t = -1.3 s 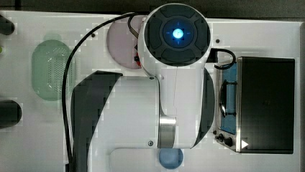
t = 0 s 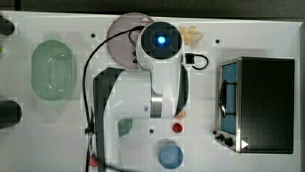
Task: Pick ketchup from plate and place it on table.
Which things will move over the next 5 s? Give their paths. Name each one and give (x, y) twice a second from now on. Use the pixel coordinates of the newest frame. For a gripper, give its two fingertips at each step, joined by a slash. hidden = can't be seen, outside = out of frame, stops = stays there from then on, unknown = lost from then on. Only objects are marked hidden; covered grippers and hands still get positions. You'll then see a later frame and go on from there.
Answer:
red ketchup bottle: (142, 43) (142, 43) (142, 43) (141, 38) (141, 34) (141, 31) (138, 34) hidden hidden hidden (166, 92)
gripper: (163, 80)/(143, 63) (153, 74)/(134, 61) (153, 64)/(133, 60) (153, 54)/(133, 53) (153, 47)/(134, 47) (151, 46)/(138, 45) (149, 52)/(135, 52) (158, 37)/(140, 36) (179, 62)/(158, 59) (177, 108)/(161, 104) (173, 111)/(158, 107)

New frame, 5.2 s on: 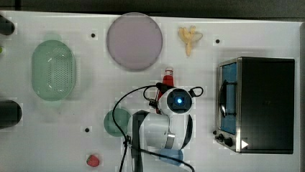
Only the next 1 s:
gripper: (174, 110)/(157, 105) (175, 109)/(155, 101) (179, 102)/(157, 85)

